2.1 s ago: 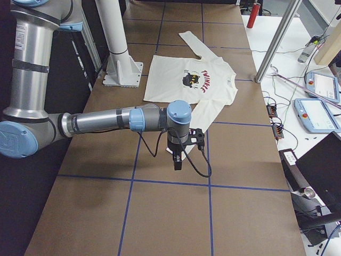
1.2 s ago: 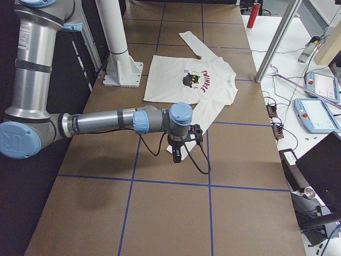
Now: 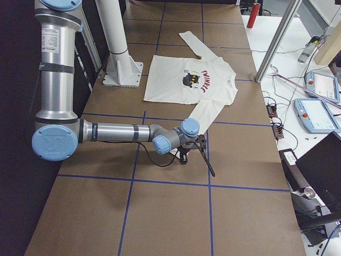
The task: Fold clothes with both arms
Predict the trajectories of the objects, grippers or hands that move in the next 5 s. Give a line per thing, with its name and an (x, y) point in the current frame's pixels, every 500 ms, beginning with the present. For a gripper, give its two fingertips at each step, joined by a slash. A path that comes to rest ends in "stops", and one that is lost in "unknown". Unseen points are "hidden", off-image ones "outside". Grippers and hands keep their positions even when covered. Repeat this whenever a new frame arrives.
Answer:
robot's left gripper: outside outside outside outside outside outside outside outside/(191, 2) (194, 16)/(192, 19) (190, 29)/(189, 33) (190, 31)/(189, 34)
robot's right gripper: (180, 150)/(181, 162) (180, 153)/(181, 164) (182, 156)/(182, 159) (185, 141)/(185, 141) (191, 91)/(191, 91) (202, 55)/(202, 55) (197, 46)/(197, 46) (196, 42)/(195, 47) (196, 43)/(193, 53) (195, 57)/(191, 67) (194, 59)/(191, 70)

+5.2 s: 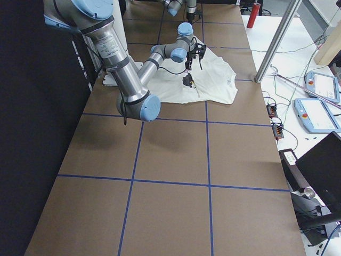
robot's left gripper: (190, 32)/(189, 33) (190, 32)/(190, 33) (191, 30)/(191, 30) (194, 44)/(194, 44) (193, 74)/(193, 74) (188, 89)/(189, 90) (196, 68)/(198, 70) (191, 44)/(191, 46) stops
robot's right gripper: (194, 59)/(191, 70) (195, 59)/(191, 70) (191, 60)/(188, 72) (192, 73)/(187, 85) (192, 91)/(189, 105) (192, 95)/(189, 110) (185, 90)/(182, 103) (168, 86)/(163, 97) (153, 91)/(147, 99) (149, 95)/(143, 102) (147, 99)/(143, 103)

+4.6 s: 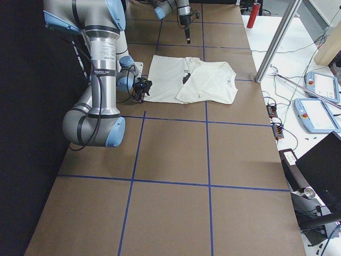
robot's left gripper: (189, 42)/(189, 44) (189, 43)/(189, 44) (189, 43)/(190, 45) (183, 46)/(185, 48) (162, 52)/(164, 55) (157, 53)/(159, 56) (156, 54)/(158, 57) (155, 55)/(157, 58) (154, 55)/(156, 57) (155, 56)/(155, 56) (151, 53)/(151, 53)
robot's right gripper: (149, 96)/(143, 102) (147, 99)/(143, 103) (145, 100)/(144, 101) (144, 99)/(144, 99) (143, 97)/(143, 97) (144, 97)/(144, 97) (145, 97)/(145, 97) (145, 96)/(145, 96) (145, 96)/(145, 96) (145, 96)/(145, 96) (142, 95)/(142, 95)

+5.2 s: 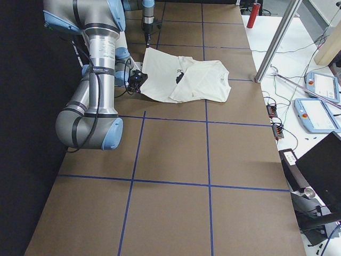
cream long-sleeve shirt: (184, 78) (191, 79) (197, 79) (202, 79) (205, 79) (206, 79) stops
robot's left gripper: (148, 48)/(148, 48) (159, 48)/(159, 48) (190, 47)/(190, 47) (208, 49)/(208, 49) (213, 53)/(213, 53) (214, 53)/(214, 53) (216, 52)/(217, 52) (219, 44)/(222, 47) stops
robot's right gripper: (140, 93)/(140, 93) (154, 87)/(154, 87) (184, 87)/(184, 87) (206, 93)/(206, 93) (217, 96)/(217, 96) (221, 99)/(221, 99) (221, 98)/(221, 99) (217, 91)/(213, 98) (195, 91)/(189, 102) (191, 94)/(185, 102) (192, 96)/(186, 102)

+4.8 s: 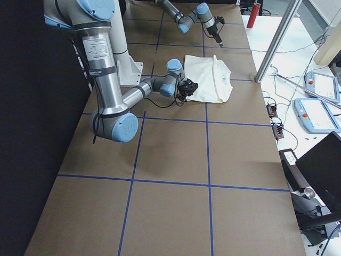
cream long-sleeve shirt: (207, 79) (207, 79) (206, 80) (202, 80) (193, 82) (174, 87) (164, 89) (164, 89) (164, 89) (164, 89) (175, 85)
robot's left gripper: (219, 43)/(222, 47) (219, 43)/(222, 47) (219, 43)/(222, 47) (219, 43)/(222, 46) (207, 44)/(210, 45) (186, 47)/(189, 47) (172, 56)/(176, 58) (171, 61)/(174, 63) (172, 63)/(175, 65) (173, 64)/(175, 65) (184, 60)/(184, 61)
robot's right gripper: (192, 95)/(186, 102) (191, 97)/(186, 103) (189, 98)/(185, 102) (184, 96)/(184, 97) (158, 86)/(158, 86) (129, 82)/(126, 85) (143, 79)/(134, 88) (156, 78)/(147, 88) (159, 79)/(150, 89) (162, 78)/(153, 87) (165, 77)/(156, 86)

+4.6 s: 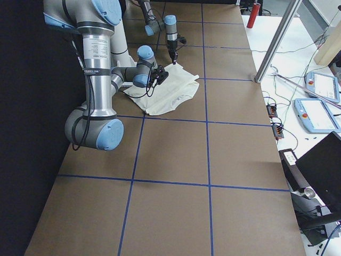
cream long-sleeve shirt: (164, 89) (176, 85) (189, 81) (195, 79) stops
robot's left gripper: (174, 64)/(175, 65) (186, 60)/(186, 60) (218, 60)/(218, 60) (217, 53)/(220, 54) (210, 48)/(212, 49) stops
robot's right gripper: (162, 78)/(153, 87) (166, 77)/(157, 86) (173, 67)/(165, 77) (177, 66)/(169, 76) (174, 73)/(171, 83) (170, 79)/(170, 87) (168, 82)/(168, 89) (168, 86)/(169, 93) (168, 87)/(169, 95) (174, 82)/(175, 89) (189, 85)/(190, 92)

